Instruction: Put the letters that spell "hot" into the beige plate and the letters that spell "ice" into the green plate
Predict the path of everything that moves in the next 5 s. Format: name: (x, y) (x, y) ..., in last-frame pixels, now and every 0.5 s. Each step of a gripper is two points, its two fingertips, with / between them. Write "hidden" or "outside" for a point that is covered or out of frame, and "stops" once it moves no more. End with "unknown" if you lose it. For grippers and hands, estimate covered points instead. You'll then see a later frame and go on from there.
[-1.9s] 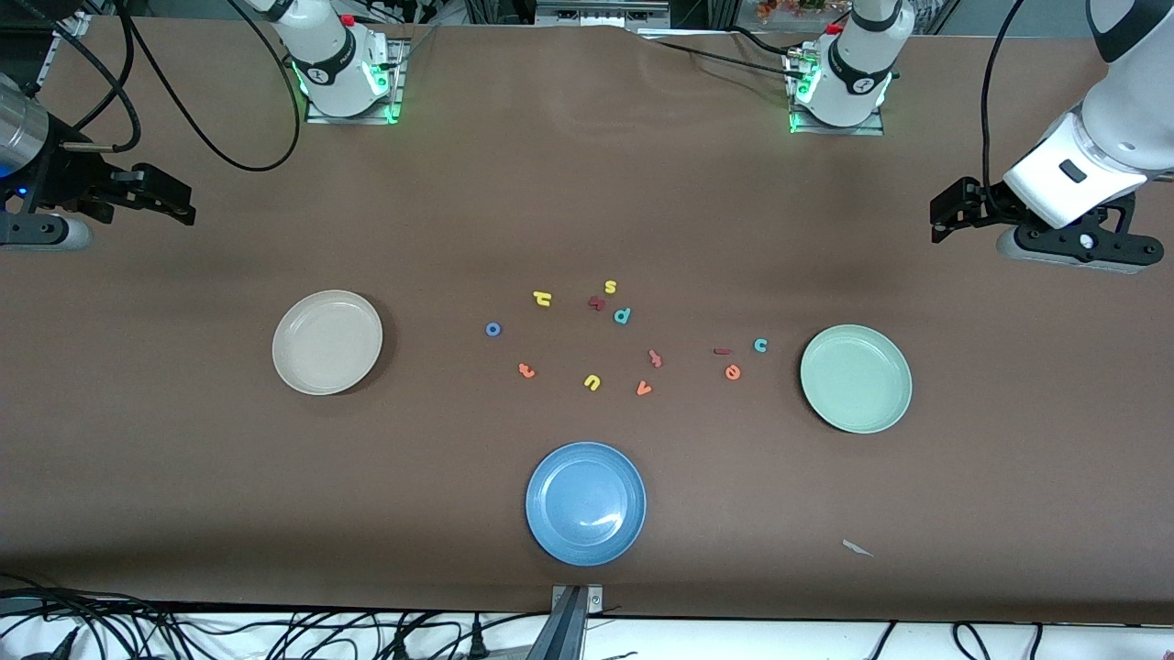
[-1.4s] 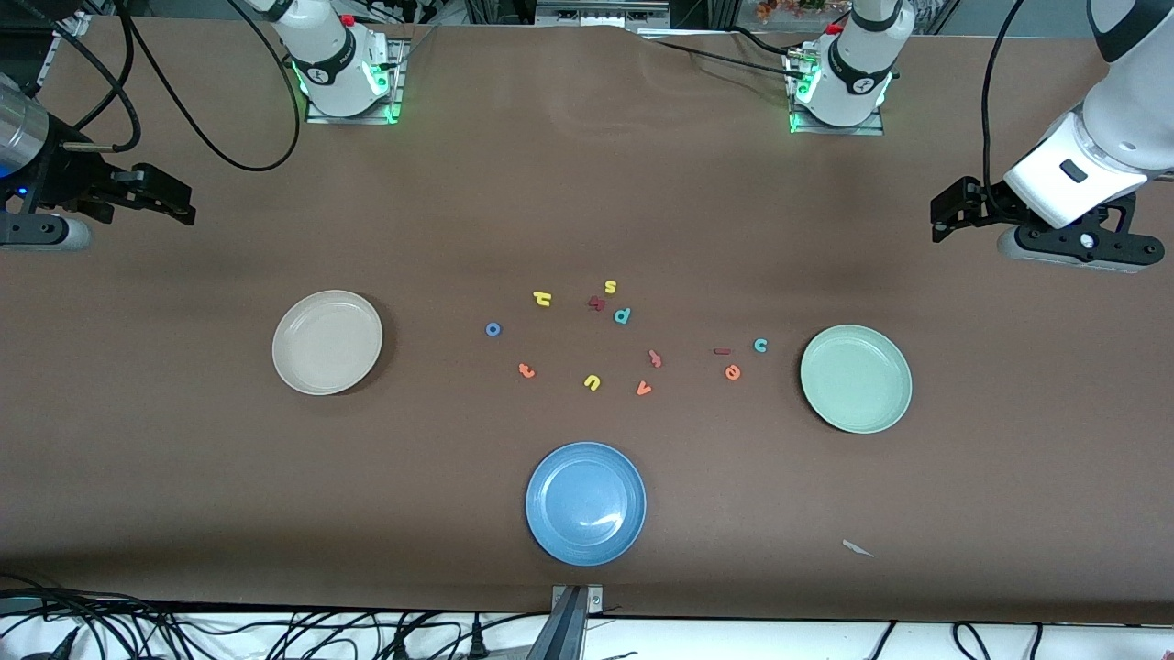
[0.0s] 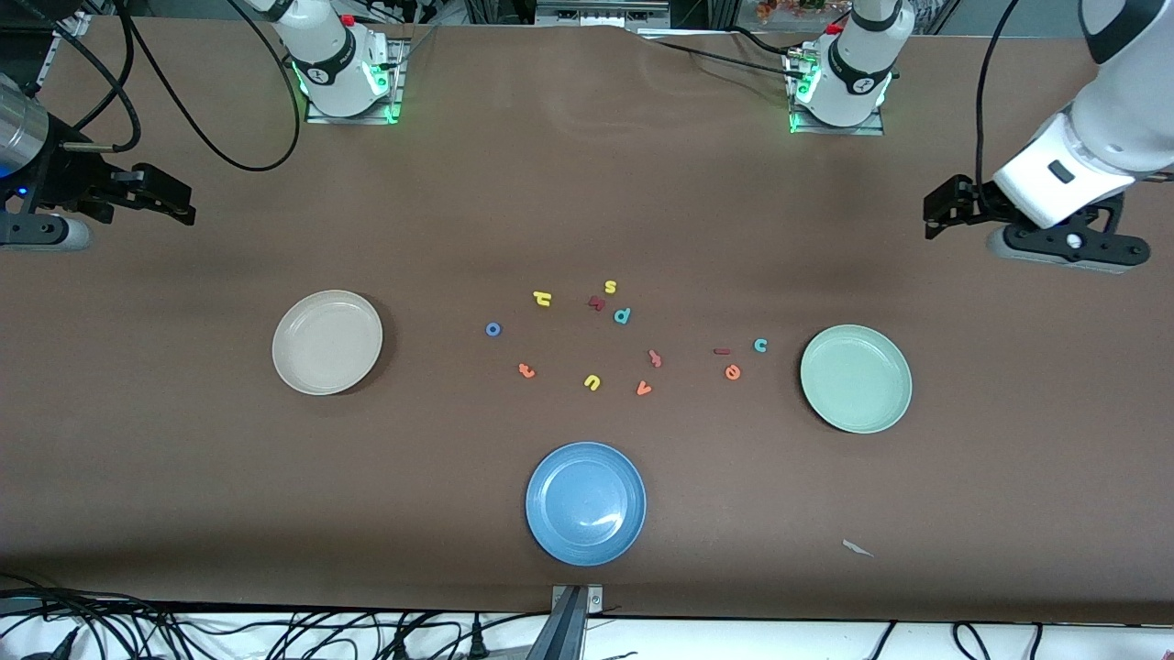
orange letter e: (732, 372) (732, 372) (732, 372) (732, 372) hidden hidden hidden hidden hidden hidden (833, 392)
robot's left gripper: (931, 232)/(1004, 242) (888, 233)/(957, 248) (795, 314)/(851, 332) (728, 363)/(777, 381) (723, 371)/(756, 383) (718, 367)/(743, 376) (721, 367)/(744, 376) (724, 370)/(737, 374) (778, 386)/(794, 389) (824, 382)/(850, 385) (777, 362)/(824, 371)
robot's right gripper: (116, 217)/(190, 218) (122, 217)/(195, 218) (185, 222)/(255, 227) (296, 251)/(357, 260) (386, 275)/(437, 285) (451, 297)/(498, 305) (462, 315)/(506, 322) (468, 325)/(506, 329) (480, 327)/(504, 330) (484, 328)/(498, 330) (468, 344)/(482, 346)

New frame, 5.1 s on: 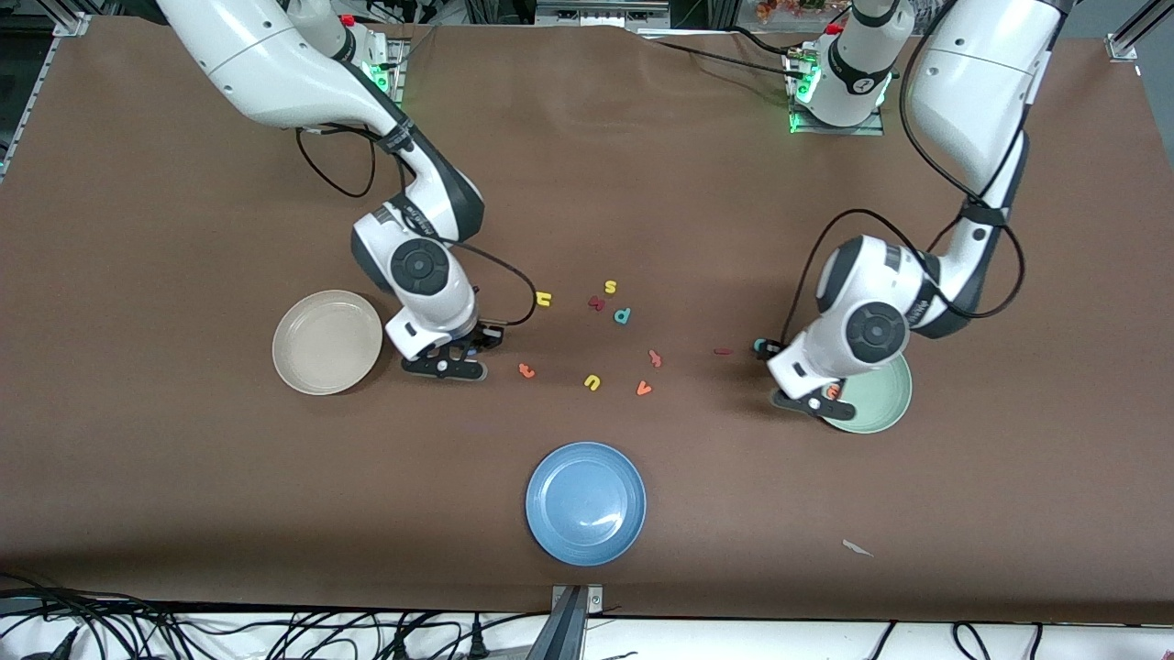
teal letter c: (759, 345) hidden hidden hidden hidden hidden hidden hidden (855, 383) stops
robot's left gripper: (768, 356)/(812, 366) (739, 334)/(770, 343) (744, 333)/(767, 339) (751, 341)/(774, 348) (753, 345)/(764, 348) (780, 347)/(793, 350) (847, 362)/(867, 366) (784, 347)/(835, 357) (709, 330)/(760, 333) (711, 336)/(760, 346) (718, 331)/(761, 357)
robot's right gripper: (461, 347)/(475, 349) (390, 357)/(405, 356) (323, 360)/(338, 357) (321, 354)/(351, 348) (351, 347)/(399, 344) (430, 350)/(478, 342) (471, 363)/(515, 342) (498, 373)/(537, 346) (505, 382)/(541, 355) (509, 378)/(532, 360) (515, 374)/(531, 363)

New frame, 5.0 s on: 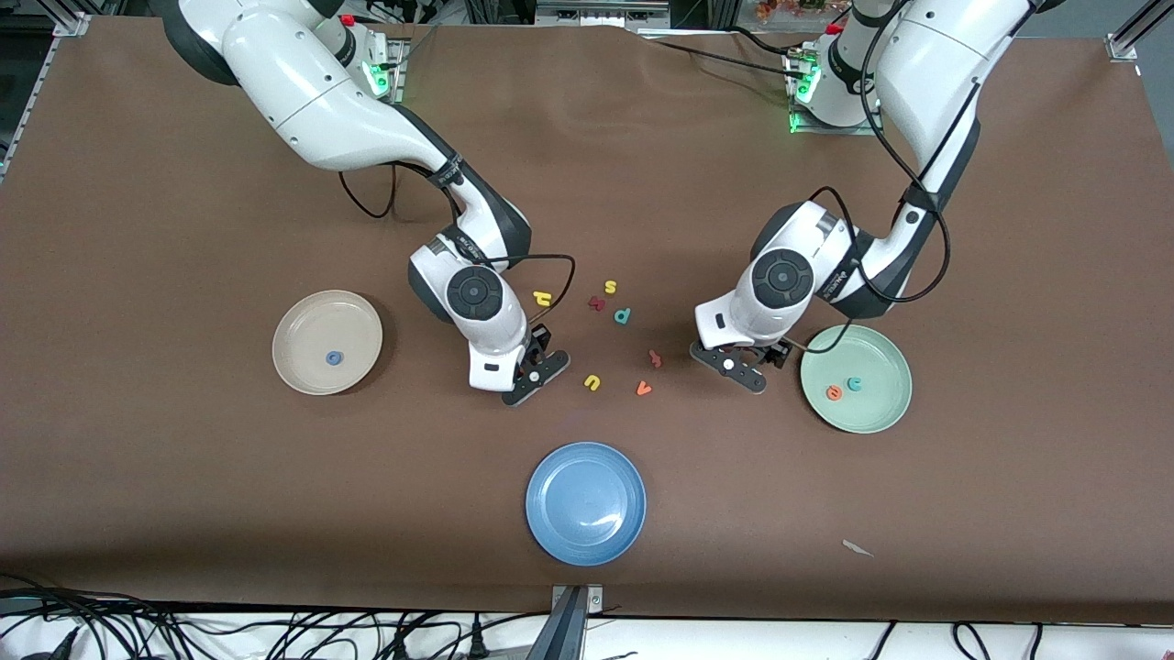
orange letter t: hidden hidden hidden hidden (349, 367) (321, 356) (325, 346) stops
robot's left gripper: (718, 331)/(761, 357) (727, 326)/(758, 364) (734, 339)/(747, 367) (721, 337)/(728, 365) (719, 341)/(725, 366) (727, 356)/(729, 361) (786, 374)/(789, 379) (839, 359)/(852, 377) (842, 328)/(878, 371) (878, 293)/(926, 336) (919, 259)/(985, 292)
robot's right gripper: (515, 374)/(531, 363) (522, 370)/(530, 364) (519, 370)/(526, 365) (433, 374)/(443, 372) (353, 369)/(362, 368) (316, 347)/(327, 345) (343, 332)/(386, 334) (430, 305)/(478, 305) (470, 295)/(514, 276) (503, 300)/(535, 268) (522, 313)/(549, 279)

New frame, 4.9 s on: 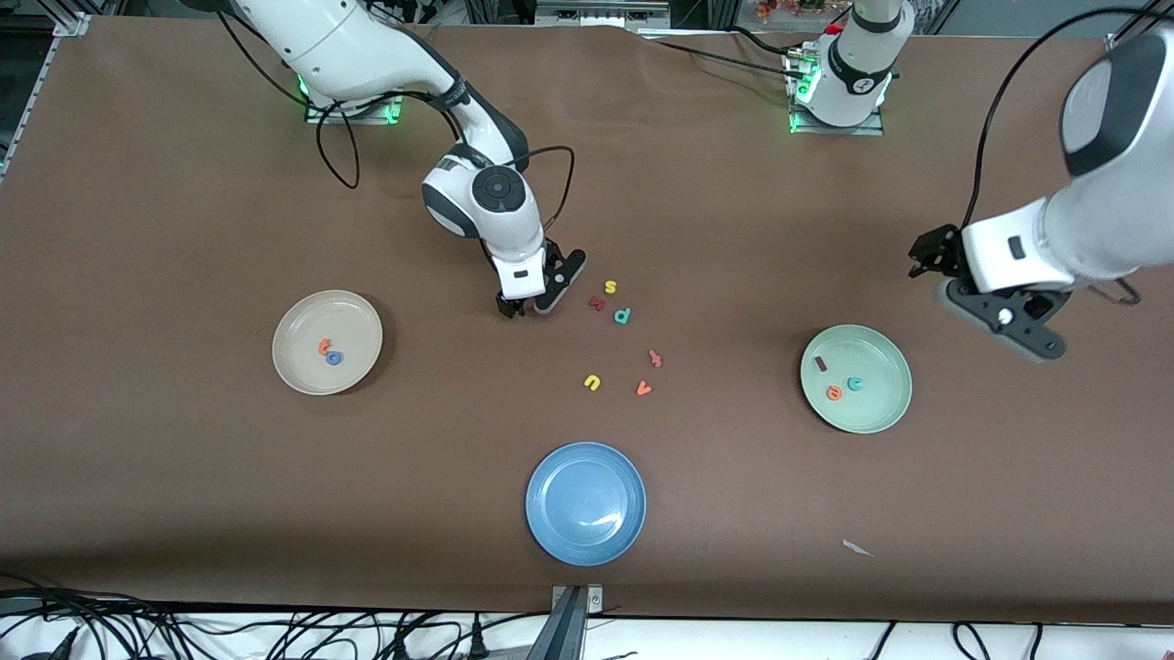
yellow letter h: hidden hidden hidden hidden hidden (462, 339) hidden (330, 359) stops
robot's left gripper: (916, 271)/(976, 308) (946, 241)/(1020, 257) (945, 225)/(1017, 237) (959, 226)/(1032, 236) (942, 226)/(1015, 234) stops
robot's right gripper: (521, 313)/(548, 278) (530, 311)/(548, 287) (537, 307)/(550, 289) (539, 304)/(548, 293) (531, 309)/(541, 298) (467, 329)/(483, 325) (372, 359)/(388, 358) (310, 353)/(328, 352) (291, 347)/(340, 347) (267, 338)/(320, 337) (236, 320)/(293, 319)

